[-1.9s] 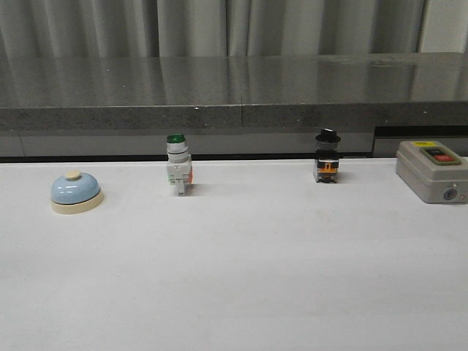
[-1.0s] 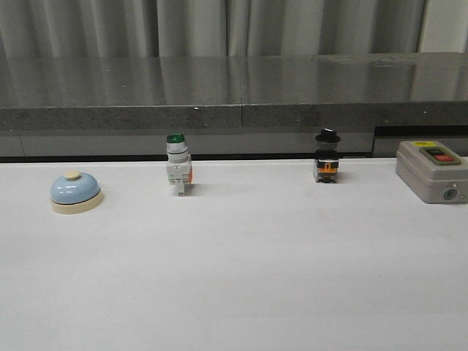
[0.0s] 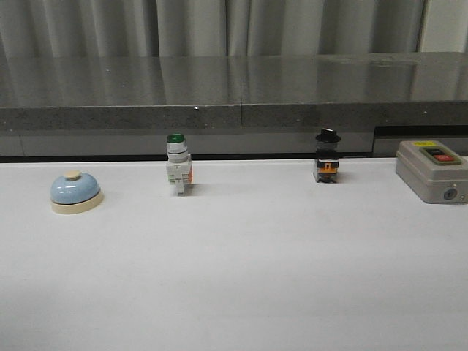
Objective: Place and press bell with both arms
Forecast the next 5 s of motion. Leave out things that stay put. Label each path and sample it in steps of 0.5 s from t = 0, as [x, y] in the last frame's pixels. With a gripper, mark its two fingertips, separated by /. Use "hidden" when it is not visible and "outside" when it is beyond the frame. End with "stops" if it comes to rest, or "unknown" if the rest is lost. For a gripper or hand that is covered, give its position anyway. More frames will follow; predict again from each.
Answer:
blue bell with cream base: [76, 192] [76, 192] [76, 192] [76, 192] [76, 192] [76, 192] [78, 193] [75, 171] [86, 131] [161, 163] [236, 196]
robot's left gripper: outside outside outside [15, 118]/[69, 120] [54, 165]/[102, 168] [61, 189]/[106, 194] [65, 200]/[100, 205] [54, 193]/[88, 197] [69, 127]/[106, 133] [173, 120]/[211, 129] [245, 180]/[282, 196]

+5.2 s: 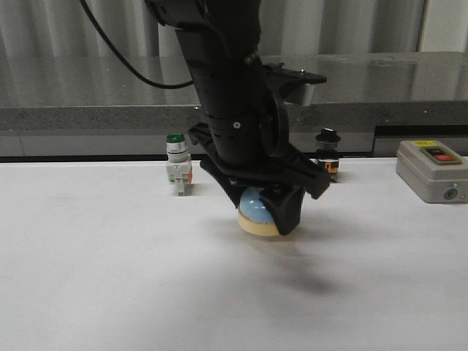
blue bell with cream base: [265, 209] [265, 217] [265, 225] [265, 230] stops
robot's left gripper: [253, 209]/[289, 228] [247, 227]/[288, 252] [239, 226]/[289, 255] [194, 137]/[247, 148] [14, 124]/[73, 123] outside outside stops

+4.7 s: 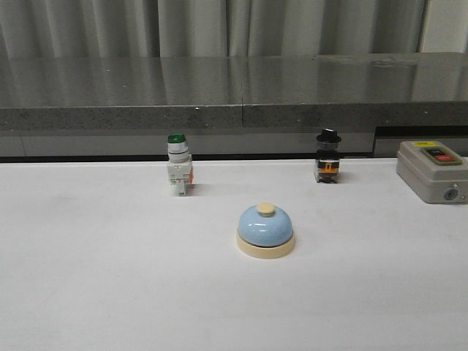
robot's right gripper: outside outside outside outside outside outside outside outside outside [452, 147]/[452, 147] [319, 150]/[319, 150]

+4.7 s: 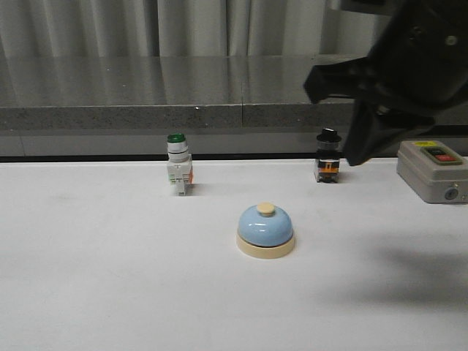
robot's right gripper: [389, 140]/[389, 140] [298, 162]/[298, 162] [293, 175]/[293, 175] [289, 185]/[289, 185] [303, 116]/[303, 116] outside outside stops

